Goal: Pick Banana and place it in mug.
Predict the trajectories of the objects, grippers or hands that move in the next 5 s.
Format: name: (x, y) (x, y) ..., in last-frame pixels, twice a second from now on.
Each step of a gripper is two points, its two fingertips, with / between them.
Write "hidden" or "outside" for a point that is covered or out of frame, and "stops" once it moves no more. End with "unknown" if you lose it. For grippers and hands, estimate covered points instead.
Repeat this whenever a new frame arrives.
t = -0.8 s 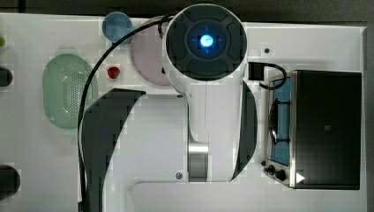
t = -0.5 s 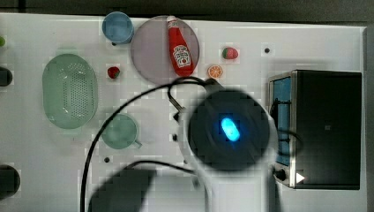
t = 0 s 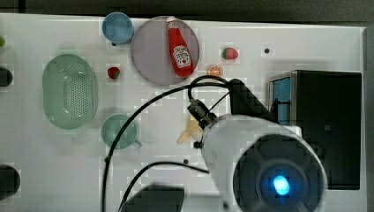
peeled yellow banana: (192, 130) (192, 130) (192, 130) hidden hidden hidden (204, 135) hidden (141, 155) (119, 147) hidden
gripper: (231, 147)/(203, 116) (213, 144)/(189, 127) (214, 138)/(189, 132) (213, 132)/(190, 130) (206, 130)/(190, 129) (203, 134)/(193, 133) (215, 134)/(203, 133) (213, 139)/(198, 137) (143, 150)/(129, 148) (113, 150)/(100, 148) (118, 137)/(106, 133)

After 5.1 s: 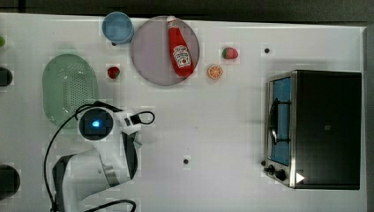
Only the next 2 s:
gripper: (122, 139)/(109, 134) (125, 138)/(99, 127) (130, 136)/(100, 119) (183, 152)/(151, 122) (241, 160)/(213, 124)

